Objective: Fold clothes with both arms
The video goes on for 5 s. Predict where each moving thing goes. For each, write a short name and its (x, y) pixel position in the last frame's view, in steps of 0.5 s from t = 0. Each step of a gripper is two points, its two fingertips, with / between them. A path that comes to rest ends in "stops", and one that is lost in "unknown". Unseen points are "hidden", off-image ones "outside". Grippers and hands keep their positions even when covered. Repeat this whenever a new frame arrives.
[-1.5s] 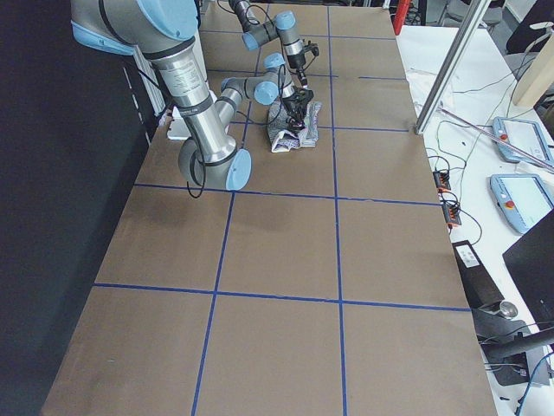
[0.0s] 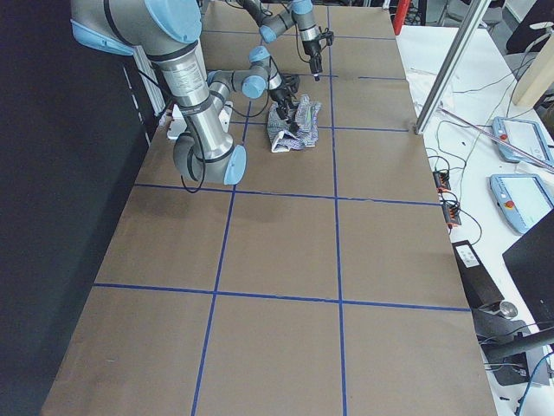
robot's right gripper: (293, 110)/(290, 123) (286, 118)/(285, 130) (296, 122)/(295, 133) (321, 122)/(320, 132) (351, 120)/(349, 132) (349, 116)/(348, 129) (335, 114)/(334, 127) (318, 116)/(318, 128) (313, 123)/(314, 133) (319, 131)/(322, 138) (319, 134)/(321, 139)

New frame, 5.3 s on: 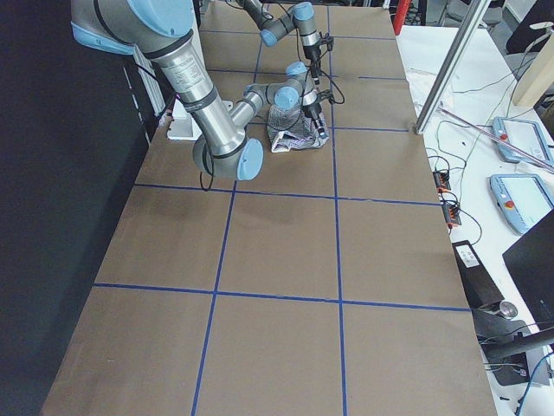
robot's left gripper: (320, 78)/(318, 86) (320, 78)/(318, 86) (320, 78)/(318, 87) (317, 89)/(316, 98) (308, 99)/(306, 109) (305, 102)/(302, 112) (306, 105)/(304, 115) (313, 102)/(311, 112) (330, 98)/(330, 110) (344, 86)/(342, 97) (350, 74)/(346, 83)
robot's right gripper: (324, 138)/(324, 139) (337, 144)/(337, 144) (341, 132)/(344, 139) (349, 120)/(352, 134) (345, 120)/(349, 135) (345, 121)/(348, 136) (344, 123)/(348, 137) (344, 123)/(348, 137) (344, 123)/(348, 137) (334, 116)/(336, 130) (316, 110)/(318, 122)

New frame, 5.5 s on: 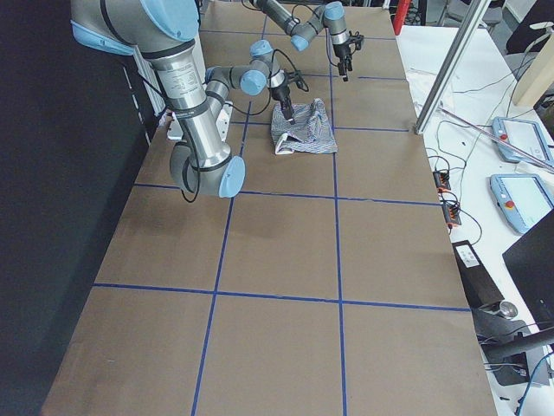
robot's left gripper: (350, 74)/(346, 83) (350, 74)/(345, 83) (350, 74)/(345, 83) (349, 74)/(345, 83) (349, 74)/(345, 83) (349, 74)/(345, 83) (339, 59)/(334, 68) (343, 15)/(335, 25) outside outside outside
robot's right gripper: (294, 114)/(295, 123) (285, 120)/(286, 130) (282, 129)/(283, 138) (283, 135)/(285, 144) (288, 134)/(289, 143) (292, 126)/(294, 137) (319, 134)/(323, 148) (324, 185)/(335, 204) (298, 262)/(307, 290) (277, 287)/(280, 319) (284, 272)/(284, 304)

